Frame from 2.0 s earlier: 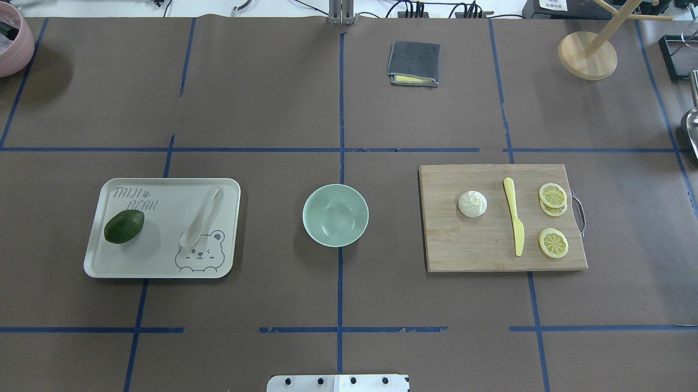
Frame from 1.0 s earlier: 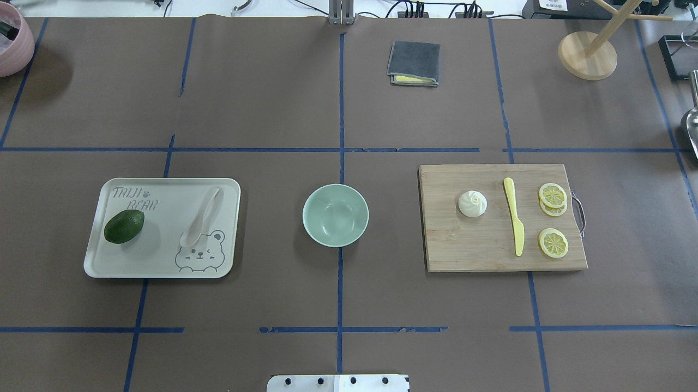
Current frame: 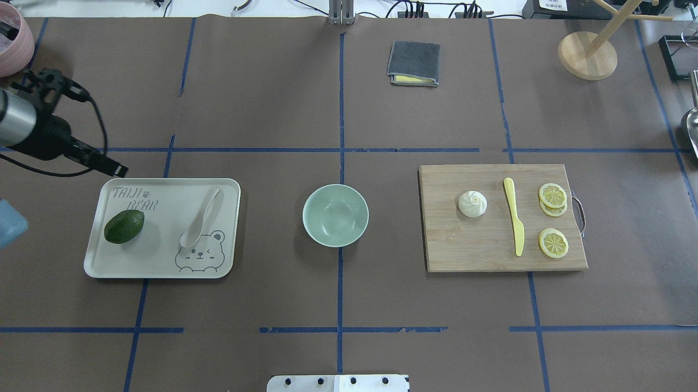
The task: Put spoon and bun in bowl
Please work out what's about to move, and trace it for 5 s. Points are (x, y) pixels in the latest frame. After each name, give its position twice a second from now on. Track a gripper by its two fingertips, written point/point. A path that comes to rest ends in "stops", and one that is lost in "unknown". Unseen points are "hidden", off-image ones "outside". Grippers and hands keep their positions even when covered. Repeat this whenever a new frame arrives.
white ceramic spoon: (200, 220) (200, 220) (200, 220) (200, 220) (200, 220) (200, 218) (245, 212) (297, 206) (314, 206) (331, 207) (335, 207)
robot's left gripper: (90, 156)/(121, 173) (160, 186)/(190, 198) (188, 202)/(218, 214) (189, 199)/(217, 211) (194, 204)/(215, 213) (204, 208)/(210, 211) (233, 196)/(239, 198) (302, 191)/(309, 192) (327, 195)/(334, 196) (326, 190)/(339, 191) (289, 173)/(304, 176)
robot's right gripper: outside outside outside outside outside outside outside outside outside outside (663, 173)/(695, 166)

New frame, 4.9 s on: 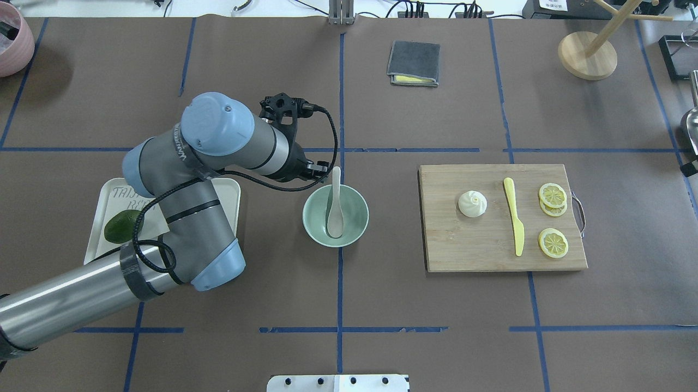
white steamed bun: (472, 204) (472, 204) (472, 204) (472, 204) (472, 204) (472, 204) (465, 202) (431, 193) (370, 198) (337, 222) (345, 227)
robot's left gripper: (303, 175)/(318, 178) (234, 164)/(251, 170) (201, 161)/(222, 172) (199, 162)/(222, 173) (199, 162)/(222, 173) (198, 162)/(222, 173) (198, 160)/(222, 172) (188, 163)/(212, 175) (180, 166)/(205, 178) (179, 166)/(204, 178) (159, 161)/(185, 176)
robot's right gripper: (680, 172)/outside (569, 176)/(605, 177) (473, 193)/(511, 197) (456, 192)/(495, 196) (454, 200)/(493, 202) (459, 204)/(491, 206) (463, 205)/(480, 206) (430, 193)/(444, 195) (357, 195)/(372, 200) (326, 200)/(353, 209) (351, 201)/(392, 214)

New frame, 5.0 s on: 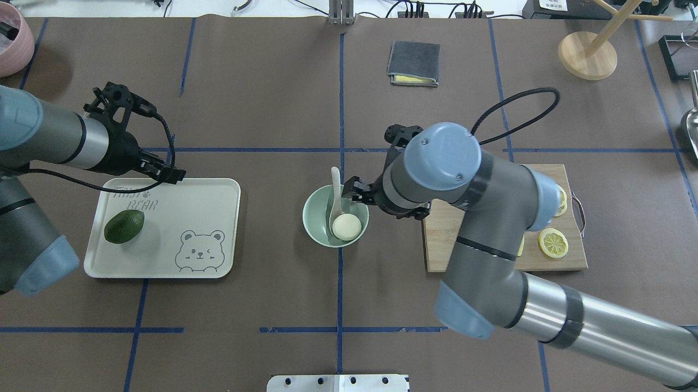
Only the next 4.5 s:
robot's left gripper: (152, 159)/(178, 174) (32, 122)/(56, 144) outside outside outside outside outside outside stops
robot's right gripper: (360, 200)/(402, 212) (500, 184)/(542, 185) (666, 161)/outside outside outside outside outside outside stops

